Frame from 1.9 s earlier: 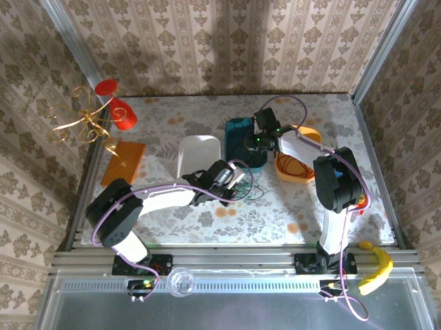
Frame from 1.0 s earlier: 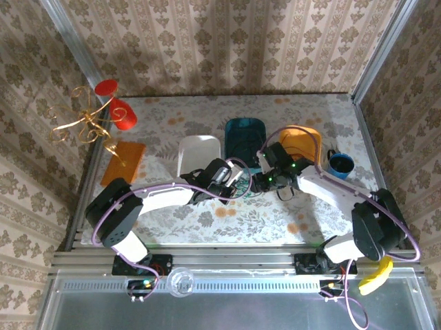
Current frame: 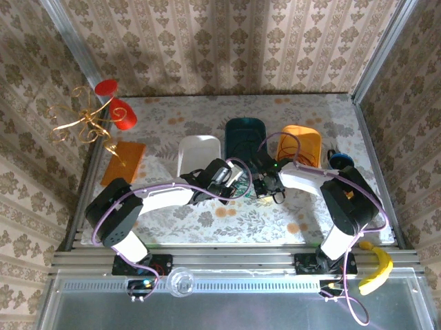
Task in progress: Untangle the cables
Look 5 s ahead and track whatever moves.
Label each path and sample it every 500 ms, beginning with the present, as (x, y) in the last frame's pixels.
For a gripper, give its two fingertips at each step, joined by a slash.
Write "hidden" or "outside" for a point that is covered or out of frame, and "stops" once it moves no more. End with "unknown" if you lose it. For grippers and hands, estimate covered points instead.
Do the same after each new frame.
black cable: (249, 188) (256, 181) (280, 164) (282, 179) (274, 202) (274, 202) (274, 202) (264, 205) (269, 191) (283, 194) (276, 201)
robot's right gripper: (263, 193)/(264, 193) (275, 175)/(276, 175) (326, 153)/(326, 153) (354, 141)/(355, 141) (370, 113)/(371, 113) (283, 167)/(292, 167) (277, 202)/(290, 200) (271, 198)/(275, 197) (281, 176)/(282, 176) (329, 139)/(330, 139) (288, 164)/(300, 165)

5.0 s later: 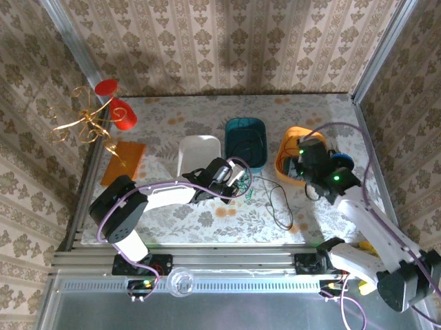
green cable: (244, 184) (244, 184) (251, 183) (263, 181) (264, 180) (265, 178) (254, 190) (247, 188) (243, 187) stops
black cable: (276, 201) (271, 200) (269, 194) (271, 185) (273, 184) (275, 184) (294, 158) (275, 135) (258, 126) (248, 134) (245, 138)
black cable: (242, 184) (242, 184) (247, 185) (258, 188) (262, 192) (263, 193) (254, 197) (247, 194) (243, 192) stops
robot's left gripper: (235, 190)/(236, 191) (236, 190)/(236, 191) (232, 189)/(238, 194) (232, 191)/(238, 195) (250, 171)/(260, 182) (260, 179)/(260, 180) (241, 193)/(241, 193) (232, 192)/(232, 192) stops
robot's right gripper: (288, 163)/(300, 164) (276, 194)/(289, 194) (279, 181)/(280, 181) (284, 161)/(284, 161) (278, 165)/(279, 165) (280, 163)/(280, 163) (310, 148)/(310, 148) (285, 112)/(286, 113) (268, 97)/(269, 97) (258, 128)/(259, 128) (251, 129)/(252, 130)

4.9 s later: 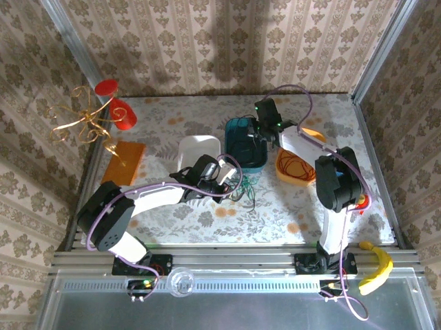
green cable: (243, 187) (243, 187) (242, 186) (241, 185) (240, 184) (243, 184) (245, 182) (258, 184) (272, 189) stops
black cable: (243, 192) (243, 192) (243, 192) (243, 192) (240, 189) (247, 184) (260, 177) (274, 175) (288, 175) stops
robot's left gripper: (231, 191)/(231, 191) (231, 191)/(231, 191) (231, 190)/(231, 190) (231, 190)/(231, 191) (231, 191)/(232, 192) (227, 189)/(227, 189) (229, 187)/(229, 187) (224, 188)/(233, 194) (242, 176)/(250, 184) (269, 181)/(275, 188) (270, 183)/(275, 191)
robot's right gripper: (252, 128)/(253, 128) (249, 137)/(254, 138) (258, 143)/(268, 143) (249, 194)/(257, 191) (248, 187)/(250, 187) (281, 176)/(282, 177) (315, 168)/(315, 168) stops

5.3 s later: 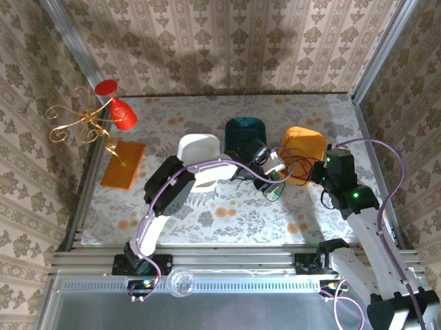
green cable: (271, 188) (263, 188) (254, 188) (245, 190) (243, 190) stops
black cable: (284, 175) (286, 170) (288, 163) (294, 145) (305, 119) (266, 119) (245, 131) (244, 136) (243, 141) (243, 146) (243, 146)
robot's left gripper: (269, 180)/(274, 188) (273, 182)/(273, 182) (248, 193)/(248, 194) (240, 196)/(241, 196) (238, 193)/(238, 193) (238, 186)/(238, 186) (236, 186)/(236, 186) (235, 187)/(236, 187) stops
robot's right gripper: (317, 166)/(318, 166) (317, 166)/(318, 166) (326, 146)/(327, 146) (342, 106)/(343, 107) (328, 70)/(329, 70) (289, 69)/(290, 69) (260, 109)/(261, 109) (256, 135)/(257, 135) (254, 133)/(264, 133) (255, 163)/(265, 163) (243, 184)/(252, 184)

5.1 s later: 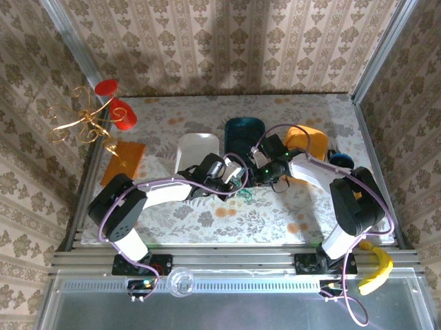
green cable: (242, 190) (242, 190) (252, 190) (261, 189) (261, 184) (254, 177) (247, 173) (246, 173) (249, 176) (252, 192) (257, 204)
robot's left gripper: (236, 189)/(236, 190) (236, 190)/(237, 190) (236, 190)/(236, 190) (233, 194)/(233, 194) (227, 178)/(227, 178) (196, 151)/(196, 151) (181, 146)/(181, 146) (176, 144)/(176, 144) (171, 142)/(171, 142) (218, 144)/(218, 144) (229, 152)/(230, 152)
robot's right gripper: (243, 185)/(251, 184) (245, 187)/(251, 186) (259, 179)/(259, 179) (295, 171)/(295, 171) (303, 179)/(304, 179) (305, 187)/(305, 187) (309, 187)/(310, 187) (315, 194)/(316, 195) (320, 196)/(320, 196) (291, 196)/(300, 197) (250, 185)/(268, 181)

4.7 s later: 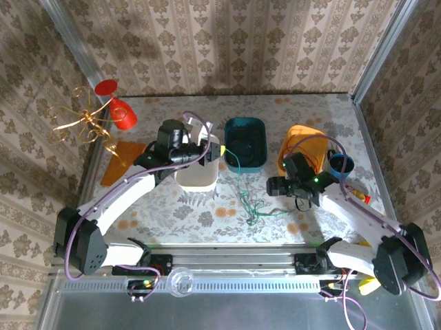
green cable: (252, 202) (260, 206) (264, 201) (265, 193) (265, 190) (265, 190) (263, 189) (253, 177) (253, 185) (255, 192) (260, 195)
robot's left gripper: (224, 149)/(224, 149) (231, 153)/(231, 153) (229, 156)/(240, 163) (240, 171)/(251, 181) (252, 176)/(256, 180) (252, 179)/(253, 179) (241, 180)/(241, 180) (225, 169)/(225, 169) (221, 169)/(221, 169) (231, 184)/(231, 184) (233, 181)/(233, 181)
robot's right gripper: (272, 187)/(293, 187) (240, 180)/(253, 175) (251, 159)/(252, 159) (263, 145)/(264, 145) (268, 145)/(268, 145) (286, 155)/(287, 155) (313, 165)/(314, 166) (324, 172)/(325, 173) (325, 171)/(326, 172) (287, 179)/(304, 182) (279, 173)/(286, 172)

